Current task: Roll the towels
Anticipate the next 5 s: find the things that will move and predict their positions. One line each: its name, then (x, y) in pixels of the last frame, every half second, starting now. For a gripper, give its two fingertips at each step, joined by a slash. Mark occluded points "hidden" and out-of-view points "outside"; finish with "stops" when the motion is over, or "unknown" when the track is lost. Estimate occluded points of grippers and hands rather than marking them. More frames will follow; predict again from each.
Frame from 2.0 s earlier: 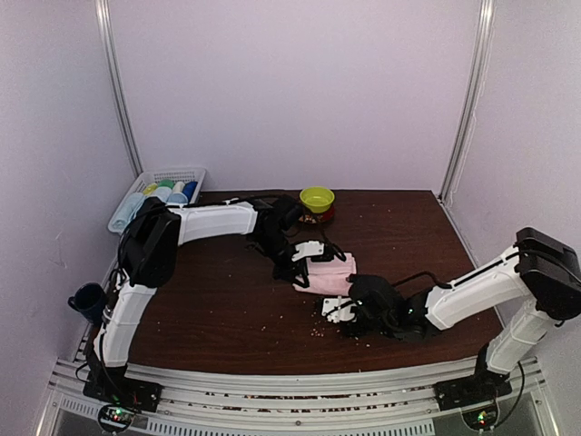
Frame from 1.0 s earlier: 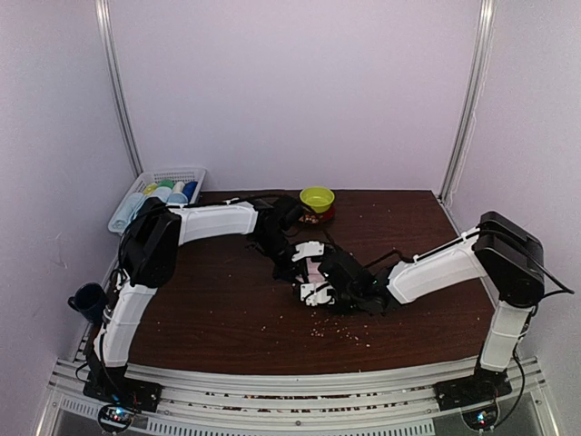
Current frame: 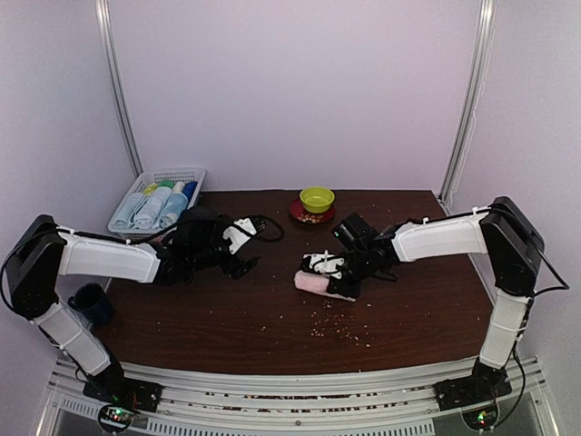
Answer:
pink towel: (327, 279) (328, 277) (328, 277) (318, 299) (318, 301) (321, 300) (325, 299) (326, 296) (324, 292) stops
left gripper: (259, 259)/(241, 276) (274, 277)/(250, 292) (292, 264)/(283, 309) (303, 289)/(298, 313) (300, 300)/(298, 311) (301, 305)/(298, 312) (303, 308)/(298, 312) (305, 305)/(298, 307) (304, 301)/(297, 302) stops
right gripper: (328, 291)/(330, 275) (329, 287)/(332, 274) (329, 287)/(333, 274) (319, 310)/(324, 299) (323, 313)/(327, 302) (335, 309)/(341, 299) (353, 297)/(352, 285) (365, 292)/(349, 277) (350, 323)/(341, 308) (334, 318)/(330, 304) (329, 313)/(326, 298)

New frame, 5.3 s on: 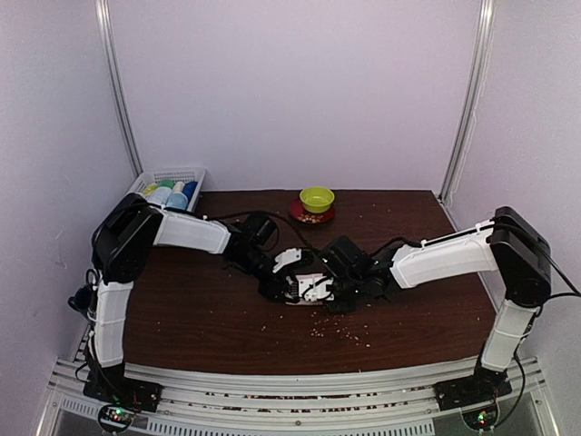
pink towel: (319, 290) (310, 287) (302, 279) (295, 274) (284, 270) (279, 271) (275, 271) (272, 272) stops
left gripper: (298, 299)/(290, 301) (265, 275)/(257, 281) (258, 269)/(252, 277) (261, 278)/(254, 284) (263, 273)/(257, 281) (268, 269)/(260, 279) (273, 265)/(264, 278) stops
right gripper: (329, 310)/(326, 295) (312, 293)/(317, 281) (303, 285)/(308, 274) (293, 279)/(299, 270) (282, 275)/(288, 267) (277, 276)/(283, 267) (272, 277)/(279, 268) (268, 277)/(276, 268) (266, 277)/(273, 268) stops

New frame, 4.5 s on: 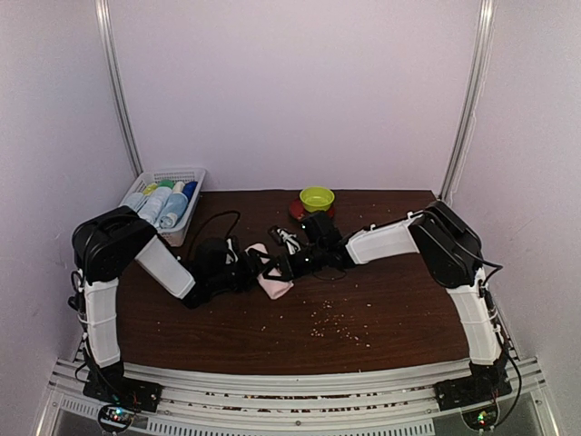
pink towel: (269, 271) (269, 273) (256, 256) (239, 200) (197, 190) (169, 191) (163, 198) (165, 203) stops
left gripper: (273, 259)/(263, 273) (272, 264)/(262, 277) (261, 249)/(251, 259) (247, 193)/(238, 199) (204, 181)/(196, 188) (174, 184)/(167, 191) (170, 190)/(158, 197) (174, 193)/(154, 200) (173, 190)/(148, 201) (167, 186)/(144, 199) (161, 186)/(142, 204)
right gripper: (264, 276)/(271, 267) (263, 280)/(271, 269) (293, 297)/(295, 283) (322, 308)/(317, 294) (320, 325)/(314, 313) (317, 338)/(311, 327) (316, 342)/(310, 331) stops

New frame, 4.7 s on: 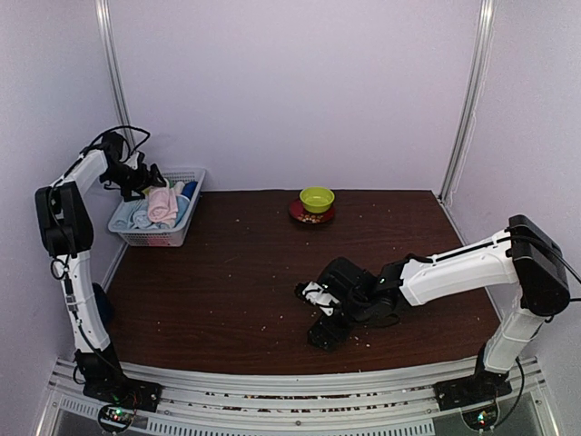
left gripper: (165, 184)/(143, 197) (159, 187)/(142, 208) (152, 190)/(141, 218) (152, 195)/(144, 224) (155, 199)/(149, 227) (158, 199)/(151, 226) (159, 198)/(153, 223) (159, 199)/(154, 221) (159, 199)/(153, 218) (154, 196)/(147, 212) (153, 198)/(145, 211)

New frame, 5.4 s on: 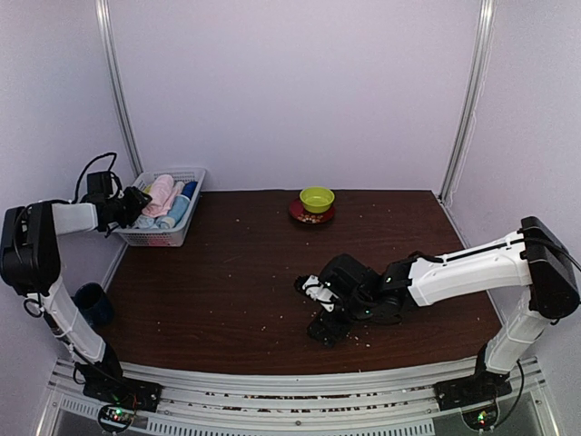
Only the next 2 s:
left gripper: (151, 199)/(143, 209) (150, 193)/(141, 200) (156, 189)/(147, 196) (186, 201)/(182, 214) (186, 220)/(178, 236)
right gripper: (314, 341)/(307, 330) (316, 340)/(308, 329) (323, 330)/(315, 318) (359, 274)/(350, 255) (389, 233)/(383, 210)

